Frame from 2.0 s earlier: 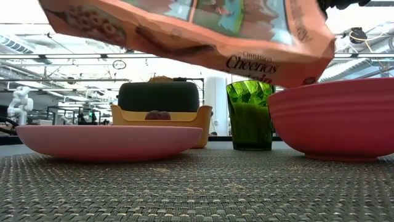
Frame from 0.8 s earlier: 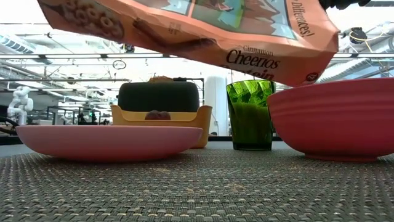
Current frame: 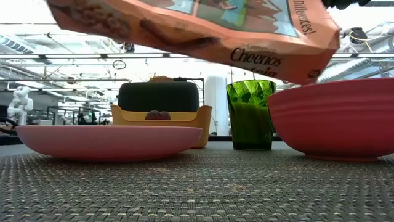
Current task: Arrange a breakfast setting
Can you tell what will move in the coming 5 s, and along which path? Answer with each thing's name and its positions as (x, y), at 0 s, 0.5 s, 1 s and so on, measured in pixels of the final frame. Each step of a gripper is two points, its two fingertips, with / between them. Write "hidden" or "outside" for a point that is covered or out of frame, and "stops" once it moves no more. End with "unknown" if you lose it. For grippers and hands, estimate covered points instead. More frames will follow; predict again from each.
orange Cheerios cereal box: (201, 14) (193, 19) (187, 22) (198, 15) (198, 16) (200, 13) (200, 10) (201, 4) hidden hidden hidden
robot's right gripper: outside/(289, 8) outside/(289, 8) outside/(289, 8) outside/(289, 8) outside/(289, 8) outside/(289, 8) outside/(289, 8) outside/(289, 8) outside/(289, 8) outside/(286, 6) outside

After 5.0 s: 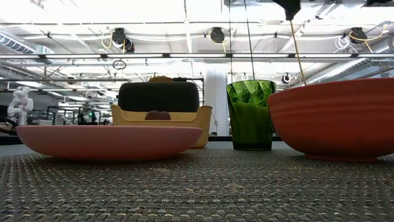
robot's left gripper: outside outside outside outside outside outside outside outside outside outside (147, 8)/outside
robot's right gripper: outside outside outside outside outside outside outside outside outside outside (255, 1)/(255, 8)

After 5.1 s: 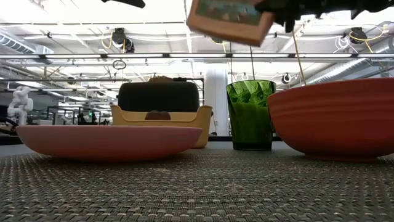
orange Cheerios cereal box: (234, 5) (242, 25) (249, 43) (259, 64) (263, 79) (263, 84) (264, 86) stops
robot's right gripper: (257, 9)/(258, 15) (261, 44)/(263, 47) (266, 67)/(269, 69) (273, 89)/(277, 91) (282, 106)/(285, 108) (283, 109)/(286, 110) (285, 114)/(290, 115) (284, 113)/(291, 115) stops

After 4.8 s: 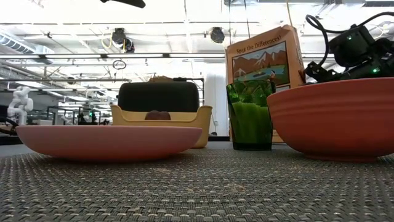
robot's left gripper: (147, 8)/outside (147, 8)/outside (146, 8)/outside (146, 8)/outside (146, 8)/outside (146, 8)/outside (146, 8)/outside (146, 8)/outside (146, 8)/outside (147, 7)/outside (168, 6)/outside
robot's right gripper: (284, 116)/(293, 117) (283, 114)/(293, 116) (276, 100)/(286, 103) (277, 94)/(288, 96) (279, 80)/(290, 84) (281, 69)/(292, 74) (284, 46)/(295, 55) (290, 25)/(298, 38) (301, 2)/(303, 21) outside/(303, 3) outside

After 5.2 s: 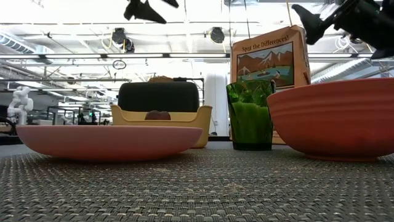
robot's left gripper: (168, 24)/(179, 9) (168, 47)/(175, 41) (160, 66)/(167, 64) (158, 75)/(162, 74) (161, 83)/(165, 82) stops
robot's right gripper: outside/(293, 7) outside/(284, 14) outside/(276, 31) stops

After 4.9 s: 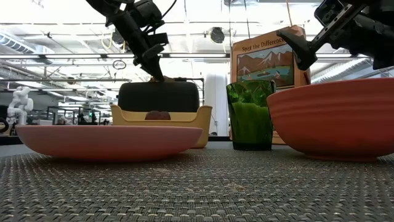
slice of toast: (162, 91) (159, 73) (157, 49) (161, 12) hidden (118, 17) (116, 51) (117, 83) (122, 100) (127, 117) hidden
robot's left gripper: (164, 82)/(164, 82) (161, 65)/(161, 65) (156, 39)/(156, 39) (156, 2)/(156, 2) outside outside (130, 22)/(130, 22) (137, 67)/(137, 67) (137, 91)/(137, 91) (141, 96)/(142, 92) (140, 98)/(141, 91)

